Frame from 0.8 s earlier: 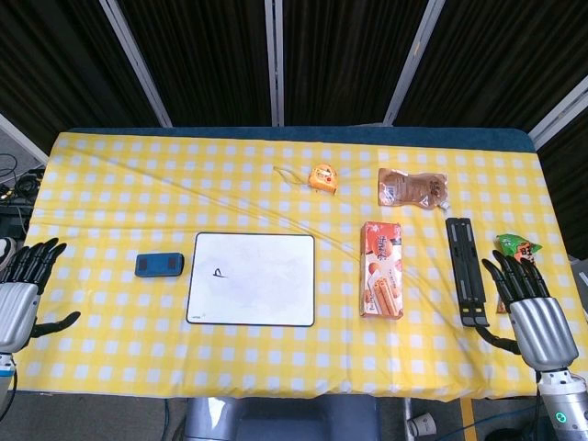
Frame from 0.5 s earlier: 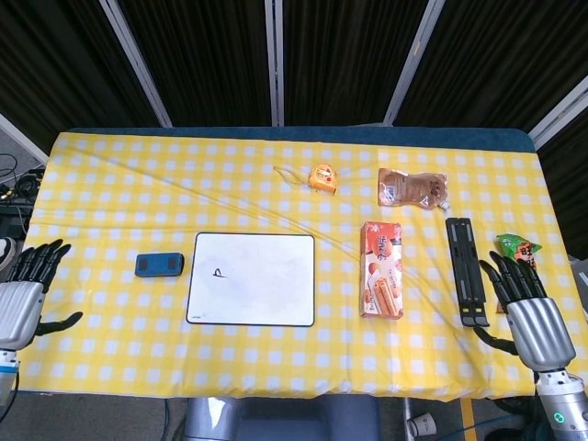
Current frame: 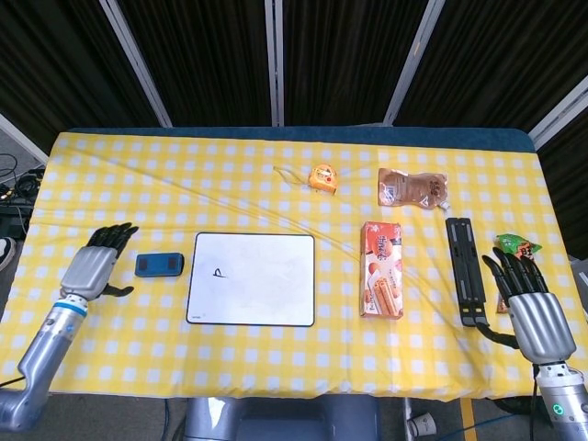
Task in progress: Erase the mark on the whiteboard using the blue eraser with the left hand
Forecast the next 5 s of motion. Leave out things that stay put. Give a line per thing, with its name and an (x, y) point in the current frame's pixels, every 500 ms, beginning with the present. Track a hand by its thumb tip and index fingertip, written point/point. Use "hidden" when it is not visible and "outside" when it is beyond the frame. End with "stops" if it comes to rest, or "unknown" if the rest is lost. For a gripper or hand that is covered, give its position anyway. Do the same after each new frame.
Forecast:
blue eraser: (160, 265) (160, 265) (160, 265) (167, 260) (213, 264) (234, 273) (250, 300) (234, 284) (235, 283) (240, 285) (195, 263)
left hand: (133, 289)/(139, 227) (155, 280)/(162, 245) (159, 278)/(163, 252) (166, 274)/(167, 254) (208, 277)/(212, 259) (229, 286)/(233, 269) (243, 312)/(249, 295) (229, 297)/(232, 281) (231, 296)/(232, 280) (236, 298)/(237, 282) (195, 276)/(193, 261)
right hand: (476, 323)/(482, 255) (478, 322)/(484, 255) (479, 322)/(484, 255) (479, 322)/(486, 255) stops

